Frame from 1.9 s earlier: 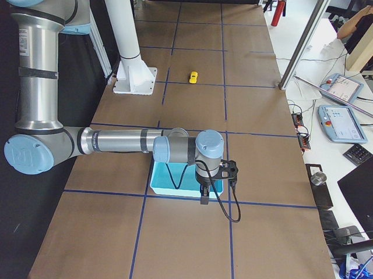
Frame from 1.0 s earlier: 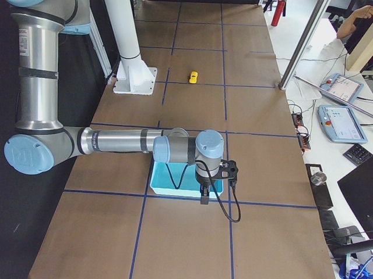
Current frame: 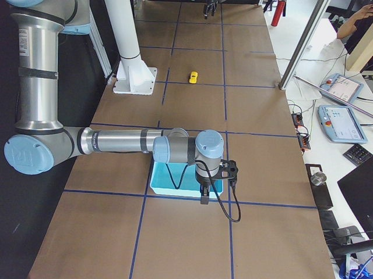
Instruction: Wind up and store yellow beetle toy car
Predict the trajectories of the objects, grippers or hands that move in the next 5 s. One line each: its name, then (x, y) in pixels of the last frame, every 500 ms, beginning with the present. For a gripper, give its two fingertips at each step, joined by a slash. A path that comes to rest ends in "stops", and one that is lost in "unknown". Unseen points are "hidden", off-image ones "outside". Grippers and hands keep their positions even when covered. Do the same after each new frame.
robot's left gripper: (214, 20)/(207, 23) (211, 38)/(201, 38) (200, 53)/(188, 52) (197, 58)/(184, 57) (199, 59)/(186, 56) (202, 60)/(190, 57) (202, 68)/(190, 66) (198, 75)/(186, 73) (200, 77)/(188, 76) (200, 79)/(189, 78) (197, 80)/(191, 79)

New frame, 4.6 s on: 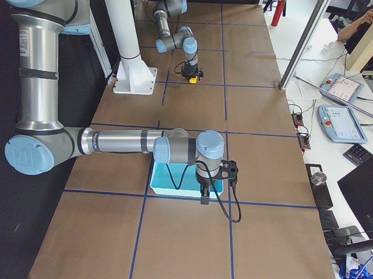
yellow beetle toy car: (194, 77) (196, 75) (198, 73) (200, 73) (203, 78) stops
robot's left gripper: (200, 79)/(189, 78) (198, 80)/(191, 79) (202, 76)/(195, 75) (206, 76)/(199, 76) (208, 82)/(201, 81) stops

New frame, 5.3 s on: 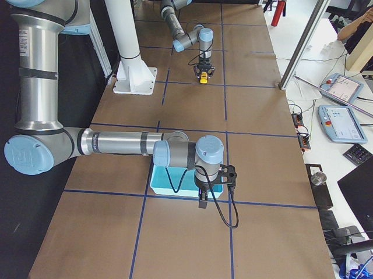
yellow beetle toy car: (204, 77) (204, 77) (204, 75) (203, 74) (203, 73) (202, 72) (202, 71) (202, 70) (202, 69) (201, 72) (201, 78)
robot's left gripper: (208, 81)/(202, 80) (208, 80)/(202, 79) (208, 78)/(201, 78) (208, 77)/(201, 77) (208, 76)/(201, 76) (207, 75)/(200, 74) (206, 73)/(200, 73) (207, 72)/(200, 72) (206, 71)/(200, 71) (206, 71)/(200, 70) (209, 70)/(197, 69)

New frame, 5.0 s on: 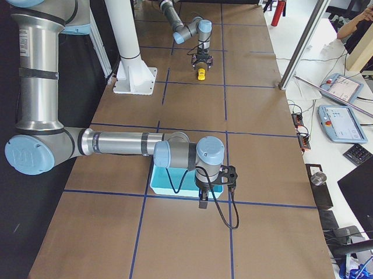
yellow beetle toy car: (201, 74) (201, 116) hidden hidden hidden hidden (201, 143) stops
robot's left gripper: (209, 70)/(197, 69) (209, 70)/(197, 69) (210, 69)/(198, 69) (214, 66)/(202, 66) (223, 52)/(211, 54) (226, 38)/(216, 40) (225, 22)/(217, 25) (221, 9)/(214, 12) (215, 0)/(213, 5) outside outside
robot's right gripper: (203, 183)/(202, 204) (203, 183)/(202, 204) (203, 183)/(203, 204) (204, 181)/(203, 202) (206, 177)/(206, 197) (209, 162)/(212, 180) (206, 145)/(213, 161) (199, 131)/(209, 144) (193, 124)/(206, 133) (191, 124)/(207, 128) (193, 128)/(209, 129)

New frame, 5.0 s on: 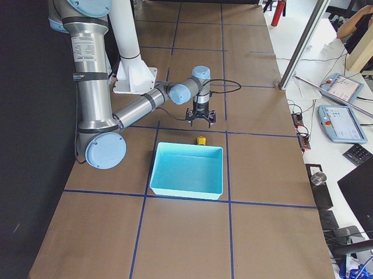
yellow beetle toy car: (201, 143) (201, 143) (201, 143) (201, 143) (201, 137) (200, 131) (199, 125) (196, 144) (193, 166) (189, 173) (187, 174)
robot's right gripper: (192, 128)/(209, 129) (195, 137)/(211, 137) (193, 142)/(209, 143) (192, 141)/(208, 142) (191, 143)/(206, 143) (196, 140)/(204, 140) (194, 124)/(203, 124) (184, 146)/(193, 146) (188, 168)/(197, 168) (185, 172)/(193, 172) (184, 172)/(192, 172)

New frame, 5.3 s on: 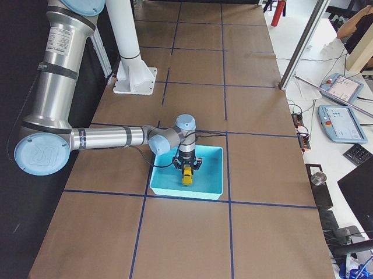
robot's right gripper: (183, 173)/(192, 173) (183, 173)/(192, 174) (179, 170)/(196, 171) (178, 161)/(196, 163) (177, 166)/(194, 177) (179, 169)/(187, 187) (188, 168)/(183, 187) (189, 170)/(181, 189) (187, 177)/(179, 197) (184, 178)/(179, 199) (184, 178)/(178, 199)

